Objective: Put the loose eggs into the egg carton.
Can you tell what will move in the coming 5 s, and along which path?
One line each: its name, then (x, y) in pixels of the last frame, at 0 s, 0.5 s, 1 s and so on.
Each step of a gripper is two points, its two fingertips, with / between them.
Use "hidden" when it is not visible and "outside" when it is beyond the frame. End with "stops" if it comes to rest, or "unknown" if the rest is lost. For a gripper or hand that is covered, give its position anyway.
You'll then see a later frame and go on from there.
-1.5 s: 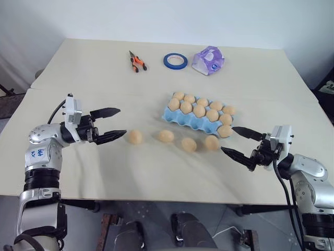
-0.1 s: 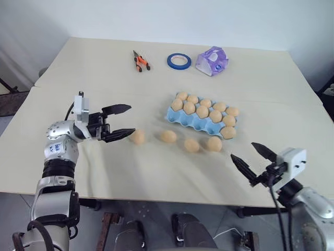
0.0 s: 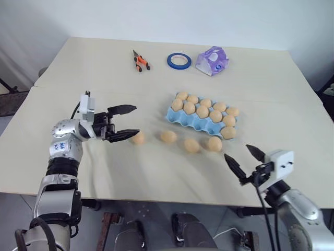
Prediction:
brown egg: (214, 144) (219, 144) (223, 143) (228, 142) (224, 123) (219, 122) (220, 125) stops
brown egg: (192, 145) (192, 145) (192, 145) (193, 145) (193, 145) (193, 145) (195, 147) (195, 145) (194, 145) (198, 143) (190, 136)
left gripper: (137, 108)/(140, 131) (142, 111)/(144, 134) (146, 114)/(148, 138) (149, 116)/(150, 140) (148, 115)/(150, 139) (148, 115)/(150, 139) (146, 113)/(149, 137) (145, 111)/(148, 135) (144, 108)/(148, 131) (142, 109)/(146, 133) (141, 111)/(145, 135)
right gripper: (246, 145)/(224, 154) (241, 144)/(222, 149) (237, 142)/(219, 145) (235, 140)/(218, 141) (232, 121)/(214, 124) (229, 114)/(207, 119) (230, 123)/(210, 136) (244, 148)/(226, 163) (223, 145)/(207, 161) (207, 138)/(195, 150) (205, 129)/(200, 132)

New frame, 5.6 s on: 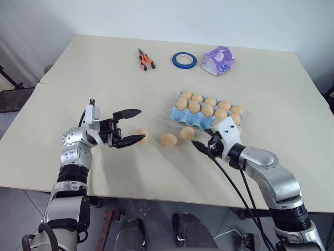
brown egg: (187, 133) (185, 132) (185, 131) (188, 127) (202, 115) (202, 118) stops
left gripper: (142, 111)/(146, 135) (141, 111)/(145, 135) (140, 110)/(144, 135) (139, 110)/(144, 134) (139, 109)/(144, 134) (138, 111)/(144, 134) (112, 115)/(124, 135) (91, 118)/(108, 137) (100, 120)/(117, 138) (135, 122)/(150, 136) (135, 124)/(150, 138)
right gripper: (204, 130)/(191, 141) (200, 128)/(184, 140) (194, 129)/(179, 139) (195, 126)/(181, 131) (210, 111)/(194, 118) (212, 109)/(195, 120) (227, 123)/(215, 140) (241, 132)/(232, 154) (247, 128)/(236, 149) (248, 129)/(235, 149) (249, 129)/(233, 149)

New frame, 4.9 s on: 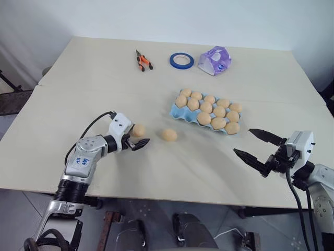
brown egg: (218, 123) (220, 123) (225, 125) (225, 125) (225, 125) (225, 125) (219, 124) (217, 124) stops
brown egg: (204, 118) (205, 118) (210, 120) (210, 120) (211, 120) (211, 120) (205, 119) (203, 119) stops
brown egg: (169, 135) (171, 135) (174, 136) (175, 136) (175, 136) (176, 136) (169, 136) (169, 137) stops
brown egg: (138, 131) (147, 126) (184, 105) (197, 110) (223, 142) (256, 157) (273, 164) (289, 168) (277, 166) (263, 165) (247, 163)
left gripper: (135, 124)/(150, 139) (146, 119)/(159, 130) (184, 98)/(195, 110) (201, 99)/(210, 113) (196, 98)/(207, 116) (210, 100)/(217, 123) (180, 102)/(187, 126) (134, 113)/(142, 138) (121, 128)/(126, 152) (131, 130)/(131, 158) (135, 126)/(134, 153)
right gripper: (249, 130)/(233, 150) (248, 128)/(233, 148) (247, 127)/(231, 146) (250, 132)/(233, 151) (250, 129)/(233, 147) (259, 153)/(241, 168) (273, 153)/(252, 162) (289, 155)/(267, 159) (284, 150)/(261, 154) (292, 154)/(267, 158) (289, 166)/(264, 172)

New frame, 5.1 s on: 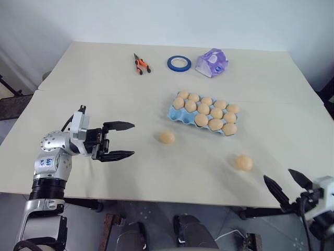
brown egg: (216, 124) (219, 125) (216, 125) (216, 125) hidden hidden (216, 125) (217, 124) (222, 127) stops
brown egg: (201, 120) (204, 121) (202, 120) (202, 120) hidden hidden (202, 120) (202, 120) (208, 122) stops
brown egg: (167, 138) (170, 138) (168, 138) (168, 138) (168, 139) (168, 139) (168, 139) (169, 138) (173, 139) (171, 132) (168, 126)
brown egg: (244, 163) (240, 163) (238, 155) (220, 126) (190, 107) (189, 111) (189, 115) (189, 116) (195, 117) stops
left gripper: (135, 125)/(135, 152) (136, 129)/(136, 156) (134, 129)/(134, 157) (132, 125)/(134, 153) (128, 120)/(135, 144) (122, 121)/(132, 143) (116, 123)/(128, 142) (113, 127)/(126, 146) (162, 122)/(175, 139) (173, 121)/(185, 137) (176, 114)/(186, 125)
right gripper: (288, 169)/(264, 175) (248, 153)/(228, 159) (242, 149)/(225, 153) (228, 120)/(209, 126) (199, 103)/(181, 109) (214, 117)/(200, 129) (230, 130)/(218, 150) (242, 141)/(231, 162) (241, 133)/(227, 153) (244, 136)/(229, 155) (245, 134)/(229, 153)

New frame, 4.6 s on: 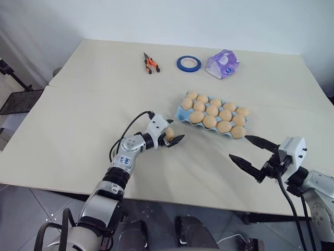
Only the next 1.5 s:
brown egg: (169, 133) (167, 124) (170, 114) (178, 104)
left gripper: (174, 121)/(185, 135) (177, 112)/(186, 122) (181, 103)/(189, 111) (187, 93)/(195, 100)

